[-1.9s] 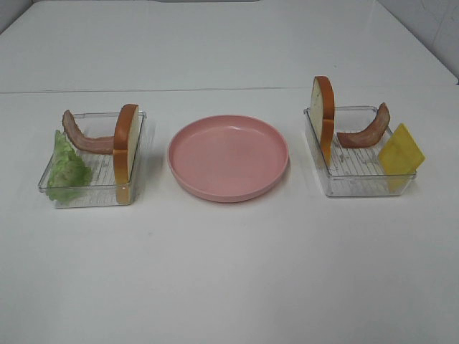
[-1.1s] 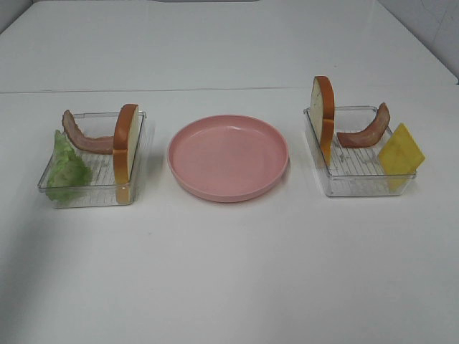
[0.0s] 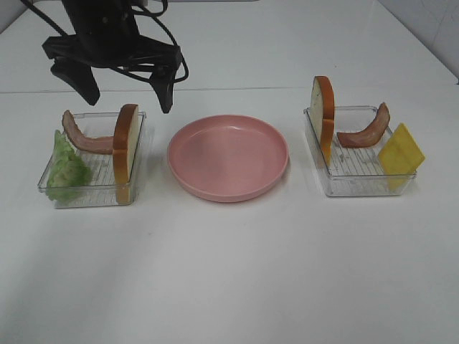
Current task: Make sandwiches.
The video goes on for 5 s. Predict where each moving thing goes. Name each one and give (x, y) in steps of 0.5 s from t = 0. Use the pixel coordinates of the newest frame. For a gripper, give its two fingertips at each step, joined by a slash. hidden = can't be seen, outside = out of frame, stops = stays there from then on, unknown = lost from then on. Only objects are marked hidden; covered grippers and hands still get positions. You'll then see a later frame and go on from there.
slice of bread: (126, 150) (126, 150) (126, 150) (128, 135) (130, 121) (182, 117) (227, 132) (239, 141) (232, 147) (222, 153) (218, 156)
left gripper: (93, 104)/(166, 112) (95, 130)/(164, 141) (96, 140)/(156, 152) (104, 120)/(146, 130) (113, 100)/(137, 109) (164, 97)/(183, 103) (207, 119)/(226, 121) (218, 130)/(236, 132) (203, 140)/(240, 136) (160, 125)/(212, 124) (102, 105)/(160, 109)

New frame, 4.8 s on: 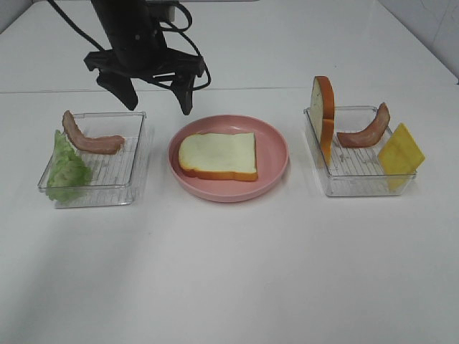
green lettuce leaf: (67, 169) (67, 169) (67, 169) (67, 169) (67, 169) (67, 169) (67, 169) (65, 169) (63, 169) (62, 168) (61, 161)
left gripper: (133, 110)/(187, 114) (56, 97)/(119, 102) (4, 105)/(68, 118) (8, 139)/(73, 149) (16, 151)/(78, 160) (23, 157)/(81, 165) (31, 163)/(84, 170) (42, 164)/(65, 169) (47, 164)/(53, 167) (46, 164)/(52, 167) (47, 157)/(53, 160)

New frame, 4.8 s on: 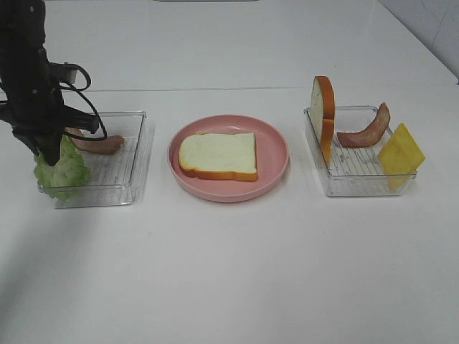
green lettuce leaf: (62, 167) (59, 152) (100, 102) (198, 92) (231, 110) (243, 131) (230, 143) (226, 143) (221, 147) stops
left gripper: (47, 163)/(52, 166) (47, 148)/(53, 151) (89, 98)/(95, 101) (188, 93)/(194, 93) (225, 111)/(231, 111) (234, 131)/(240, 131) (217, 142)/(224, 143) (209, 138)/(223, 138) (180, 110)/(214, 111) (134, 78)/(182, 81) (92, 95)/(140, 96)

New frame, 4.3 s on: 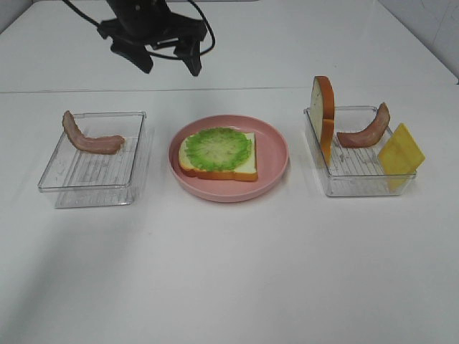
bacon strip: (89, 140) (89, 140) (89, 140) (89, 140) (89, 140) (89, 140) (91, 136) (90, 106) (127, 78) (196, 80) (234, 99)
left gripper: (148, 72)/(196, 75) (106, 89)/(154, 91) (64, 106)/(112, 107) (38, 121)/(84, 121) (50, 125)/(78, 125) (60, 126)/(70, 126) (67, 116)/(72, 116) (71, 87)/(76, 87) (113, 58)/(118, 58) (185, 61)/(190, 60) (230, 82)/(236, 80)

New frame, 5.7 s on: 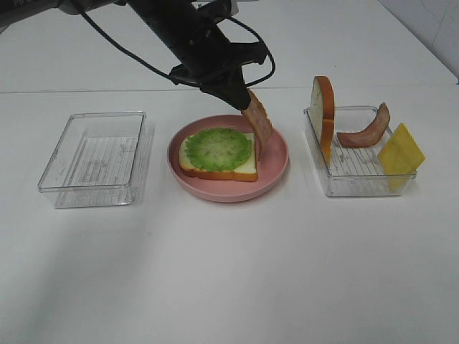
bacon strip: (257, 122) (233, 133) (224, 138) (221, 144) (217, 149) stops
left gripper: (241, 109)/(247, 108) (208, 115)/(213, 115) (195, 119)/(201, 119) (192, 129)/(198, 129) (174, 129)/(207, 133) (151, 97)/(207, 108) (24, 59)/(89, 64) outside outside outside outside

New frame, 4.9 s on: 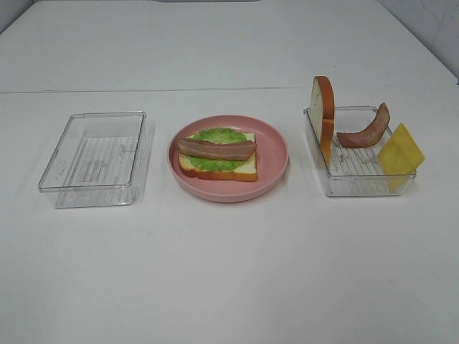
right gripper: outside outside outside outside outside outside outside (414, 73)/(458, 75) (388, 76)/(450, 75) (362, 107)/(416, 111) (358, 114)/(408, 118)

